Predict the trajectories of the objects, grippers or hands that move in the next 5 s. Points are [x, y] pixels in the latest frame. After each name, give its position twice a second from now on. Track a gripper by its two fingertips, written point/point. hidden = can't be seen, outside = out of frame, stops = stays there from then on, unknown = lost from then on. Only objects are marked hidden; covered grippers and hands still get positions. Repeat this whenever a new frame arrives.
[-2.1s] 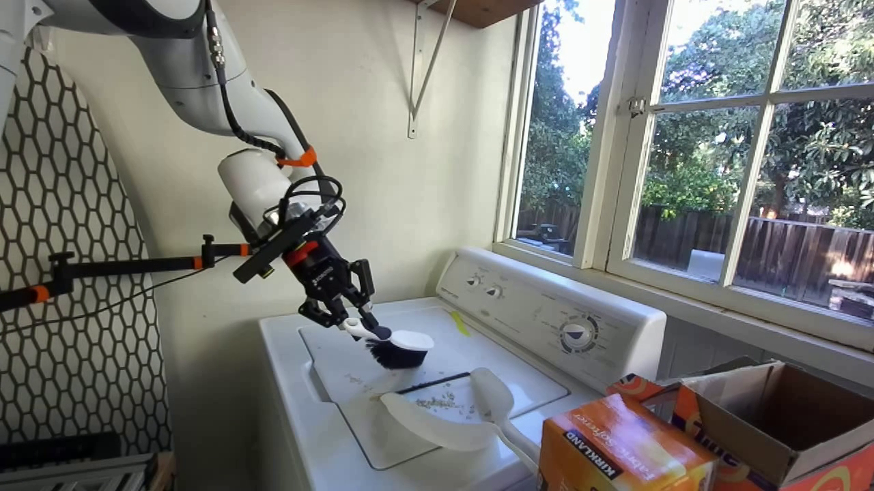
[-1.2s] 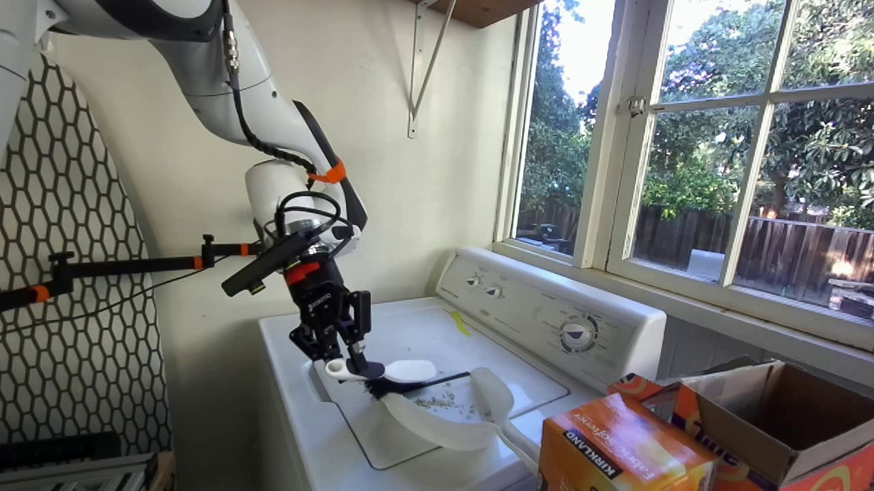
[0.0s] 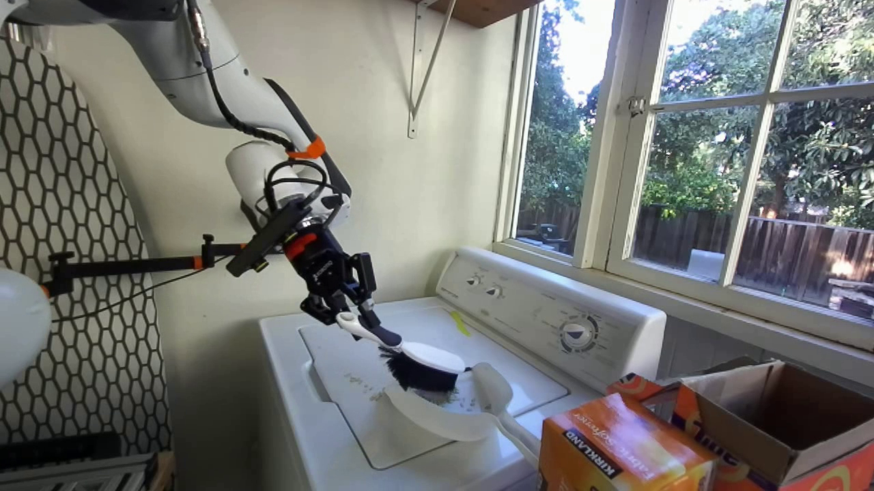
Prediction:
white hand brush with black bristles: [410, 356] [405, 336] [392, 328] [370, 315] [341, 322] [320, 345] [328, 354] [351, 355] [371, 349] [386, 341] [395, 331]
gripper: [377, 326]/[364, 336] [377, 306]/[365, 317] [367, 299]/[354, 309] [351, 280]/[338, 291] [322, 285]/[308, 295] [294, 311]/[278, 321] [300, 323]/[284, 332] [332, 322]/[316, 332] [353, 324]/[338, 333] [370, 311]/[356, 321] [382, 290]/[369, 301]

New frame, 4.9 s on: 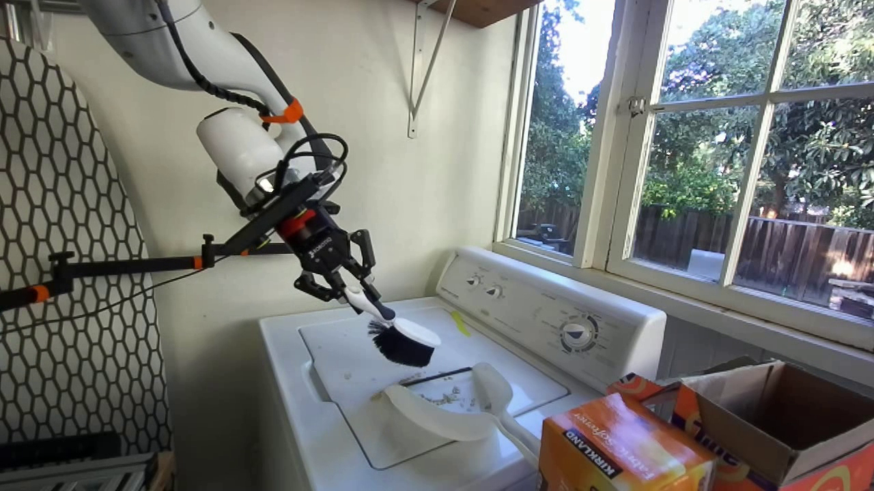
white hand brush with black bristles: [396, 333] [391, 328] [380, 352] [387, 356] [411, 349] [415, 315] [408, 312] [402, 337] [395, 351] [406, 368] [429, 366]
gripper: [378, 300]/[364, 311] [377, 293]/[364, 305] [368, 327]/[353, 337] [369, 325]/[353, 336] [393, 314]/[379, 326] [398, 272]/[386, 286] [393, 283]/[383, 296] [387, 313]/[377, 325] [379, 331]/[367, 343] [387, 358]/[375, 372] [393, 348]/[382, 363]

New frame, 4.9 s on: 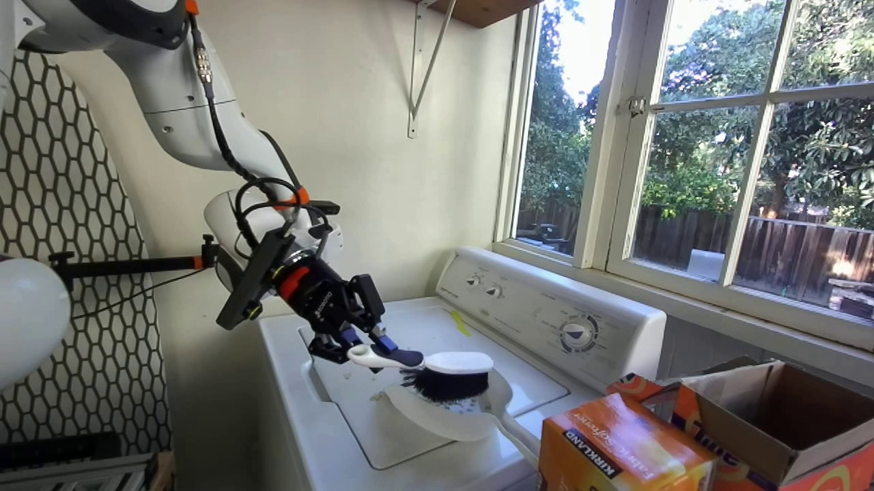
white hand brush with black bristles: [430, 371] [414, 341] [389, 342] [372, 353] [366, 359] [381, 361] [395, 363] [406, 349] [386, 310] [361, 312] [345, 328]
gripper: [394, 352]/[383, 367] [381, 325]/[372, 340] [361, 325]/[350, 337] [353, 338]/[340, 349] [350, 347]/[336, 357] [356, 343]/[342, 353] [365, 349]/[351, 360] [376, 330]/[363, 341] [361, 293]/[350, 304] [343, 294]/[331, 304] [324, 308]/[310, 316]

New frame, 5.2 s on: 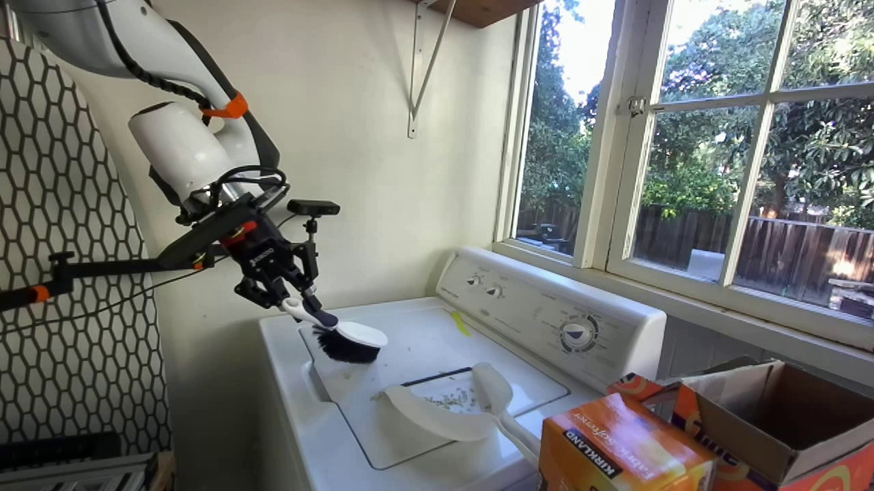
white hand brush with black bristles: [339, 334] [334, 337] [328, 339] [323, 343] [325, 341] [329, 333] [328, 325] [322, 327] [315, 336] [310, 347] [317, 346]
gripper: [319, 309]/[305, 317] [314, 308]/[300, 317] [312, 310]/[297, 319] [305, 318]/[290, 327] [308, 313]/[293, 322] [311, 300]/[296, 310] [307, 295]/[292, 305] [301, 295]/[286, 305] [291, 307]/[275, 316] [286, 318]/[271, 326] [313, 313]/[298, 322]

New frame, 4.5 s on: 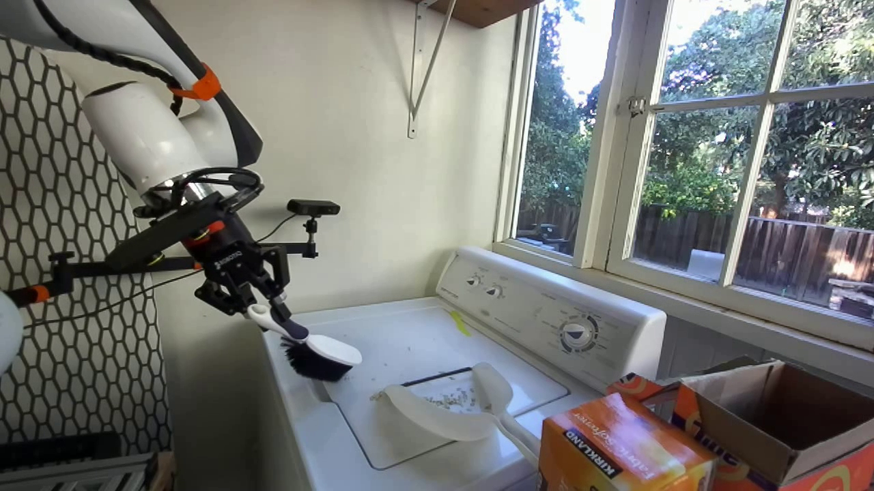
white hand brush with black bristles: [310, 348] [317, 345] [325, 343] [329, 343] [324, 351] [326, 357] [343, 358] [362, 357] [376, 356] [385, 357] [399, 348]
gripper: [288, 318]/[272, 326] [314, 313]/[299, 322] [324, 309]/[309, 318] [309, 312]/[294, 321] [293, 322]/[277, 329] [301, 327]/[285, 335] [321, 330]/[305, 338] [343, 331]/[328, 339] [358, 329]/[343, 337] [362, 331]/[347, 339] [370, 316]/[356, 326]

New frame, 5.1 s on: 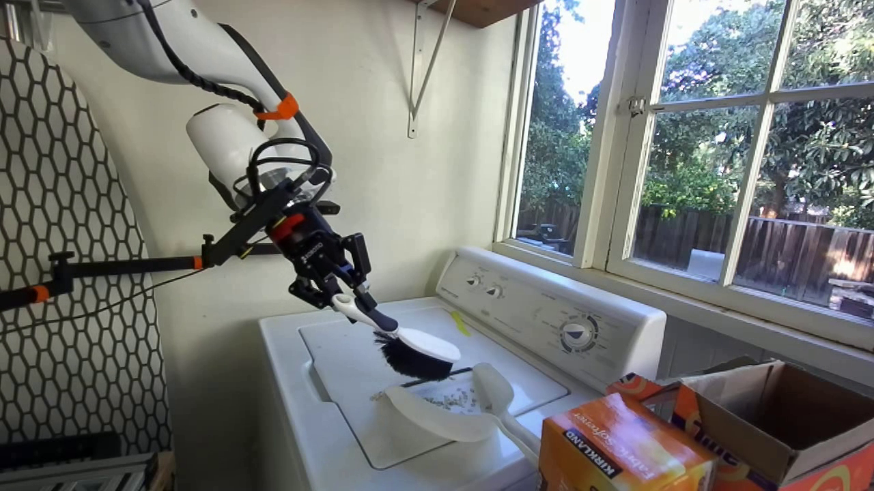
white hand brush with black bristles: [404, 344] [395, 341] [386, 350] [392, 355] [392, 353] [385, 351] [379, 349] [383, 352] [404, 341] [413, 320] [418, 301]
gripper: [374, 309]/[360, 319] [375, 303]/[362, 312] [367, 328]/[353, 336] [363, 325]/[349, 334] [371, 303]/[357, 314] [372, 304]/[358, 314] [362, 319]/[348, 328] [363, 320]/[348, 329] [372, 303]/[359, 315] [386, 283]/[375, 295] [400, 281]/[389, 290]

